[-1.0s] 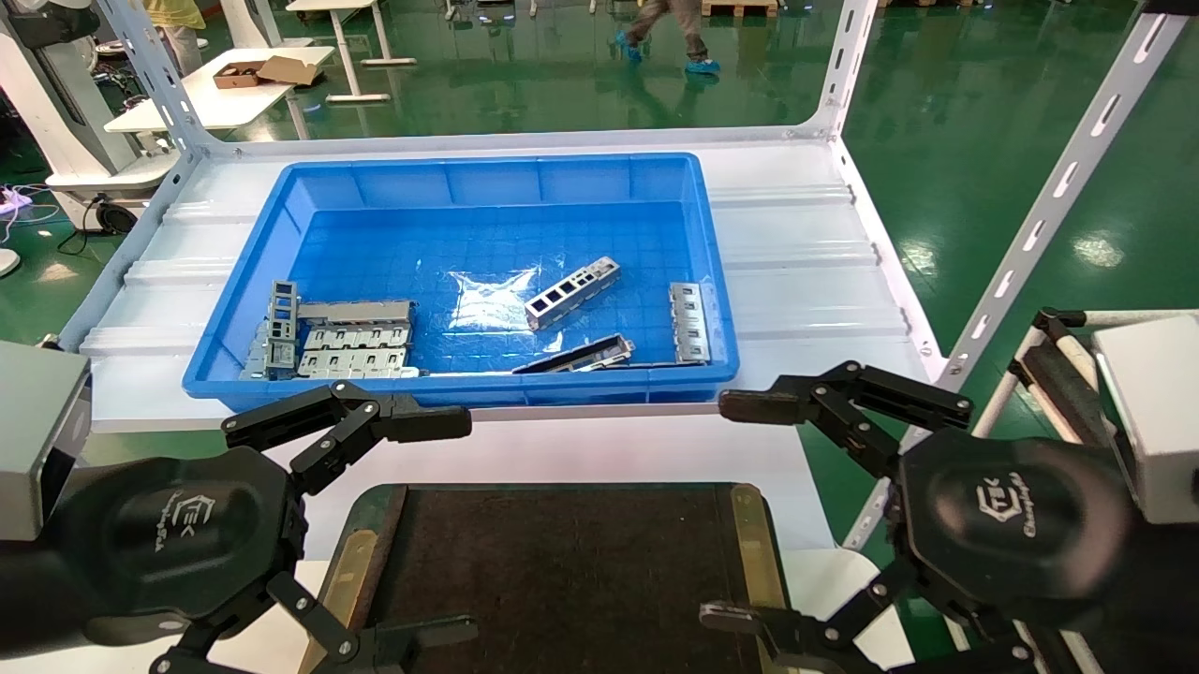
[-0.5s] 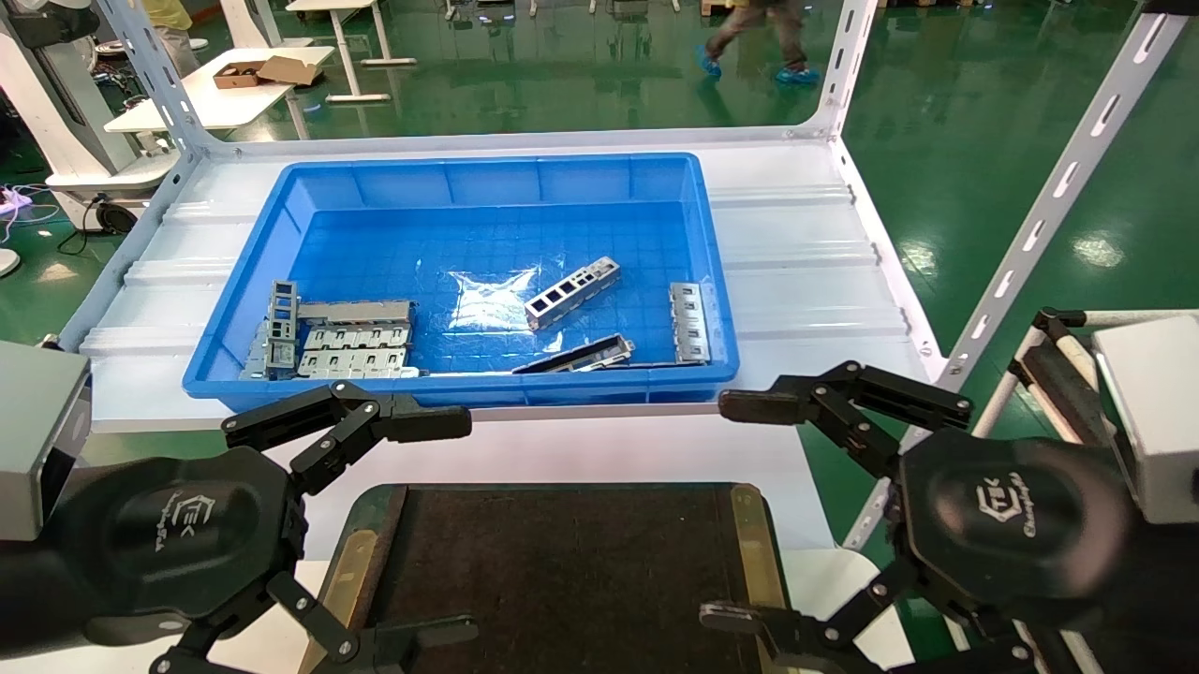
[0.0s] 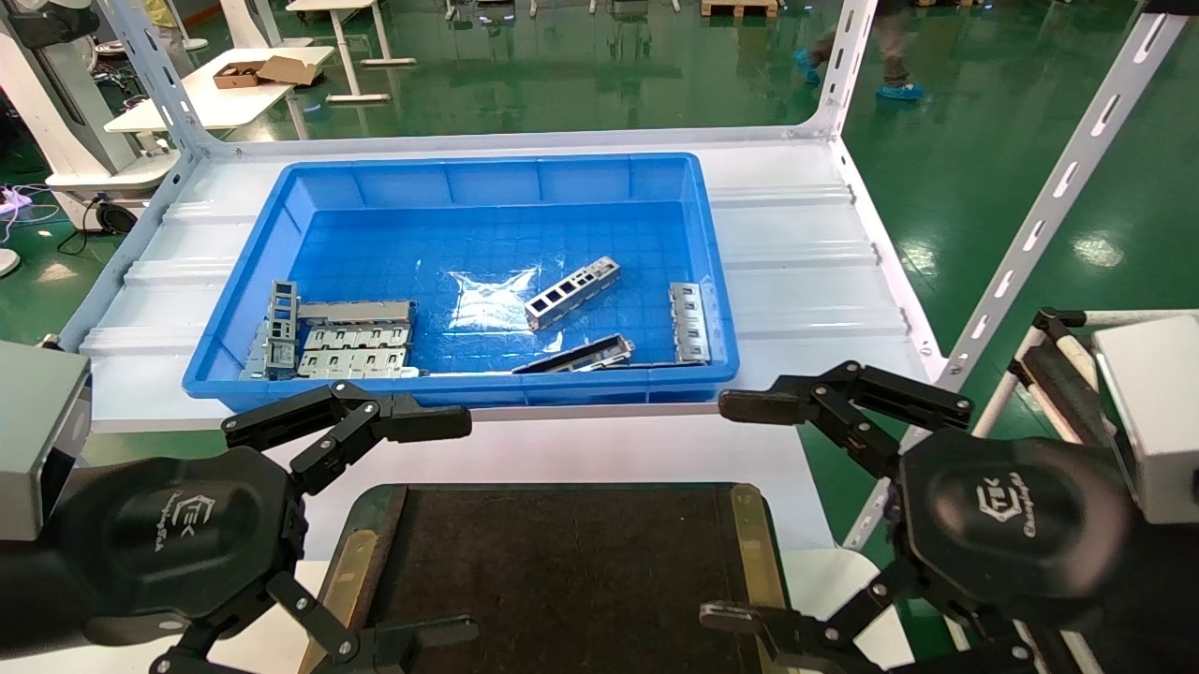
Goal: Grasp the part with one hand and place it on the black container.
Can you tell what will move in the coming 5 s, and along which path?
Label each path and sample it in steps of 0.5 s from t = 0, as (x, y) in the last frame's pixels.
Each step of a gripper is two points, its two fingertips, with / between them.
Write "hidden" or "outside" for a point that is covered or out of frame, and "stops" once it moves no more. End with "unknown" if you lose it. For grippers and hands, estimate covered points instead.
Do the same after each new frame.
perforated metal bracket: (571, 294) (571, 294) (571, 294) (571, 294) (571, 294) (571, 294) (571, 294) (573, 290) (585, 265) (614, 252) (609, 375)
robot's left gripper: (433, 587)/(433, 422) (467, 497)/(450, 367) (533, 352)/(496, 269) (584, 281)/(537, 227) (601, 273)/(549, 234) (584, 288)/(533, 254) (575, 297)/(531, 271) (568, 298)/(545, 285) (571, 255)/(560, 248) (588, 244)/(579, 235) (574, 369)/(567, 354)
robot's right gripper: (759, 585)/(761, 423) (759, 585)/(761, 423) (759, 585)/(761, 423) (759, 585)/(761, 423) (759, 585)/(761, 423) (758, 583)/(759, 425) (744, 561)/(747, 438) (729, 523)/(732, 466) (726, 500)/(727, 486) stops

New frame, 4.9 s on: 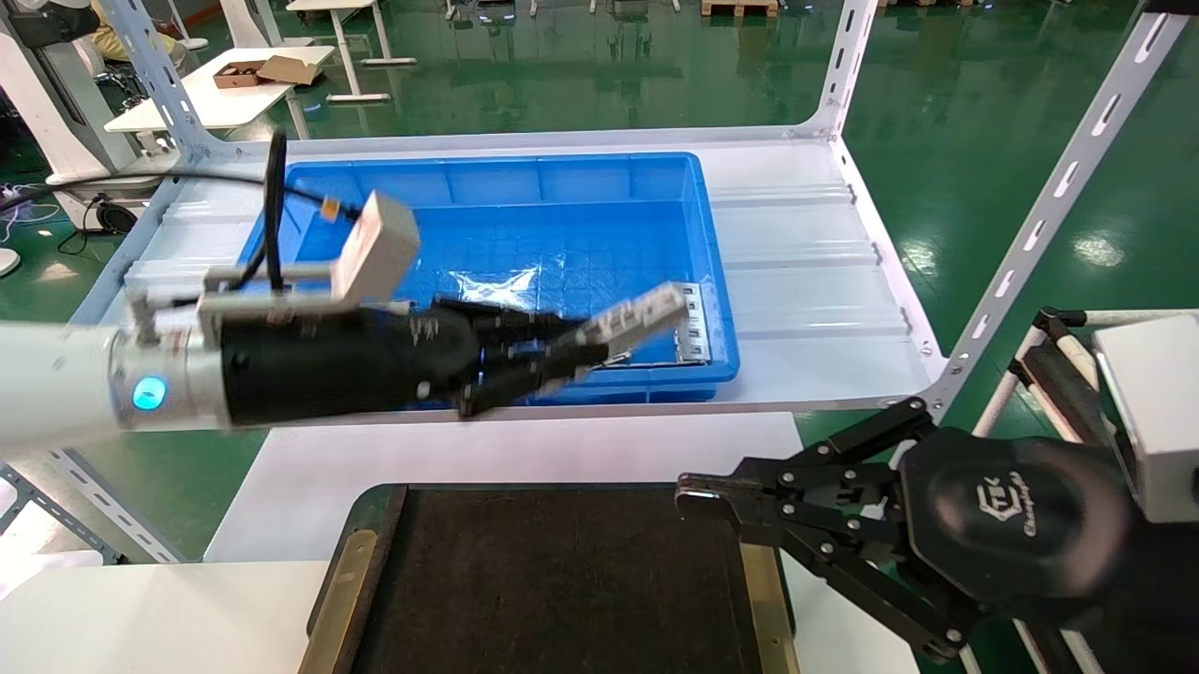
perforated metal bracket: (611, 337) (604, 510) (598, 590) (598, 575) (590, 576) (583, 577) (579, 580) (587, 583) stops
robot's left gripper: (576, 334)/(569, 321) (569, 515)/(561, 499) (580, 590)/(569, 582) (588, 577)/(576, 575) (587, 571)/(575, 572) (576, 583)/(565, 585) (569, 590)/(557, 593) (580, 572)/(559, 577) (606, 573)/(561, 573) (667, 609)/(609, 578) (660, 653)/(611, 580)
robot's right gripper: (726, 497)/(727, 489) (726, 497)/(727, 489) (726, 497)/(727, 489) (726, 497)/(727, 489) (726, 497)/(727, 489) (726, 497)/(727, 489) (726, 497)/(727, 489) (727, 512)/(729, 476) (736, 545)/(739, 449) (753, 576)/(755, 429) (759, 585)/(761, 423)

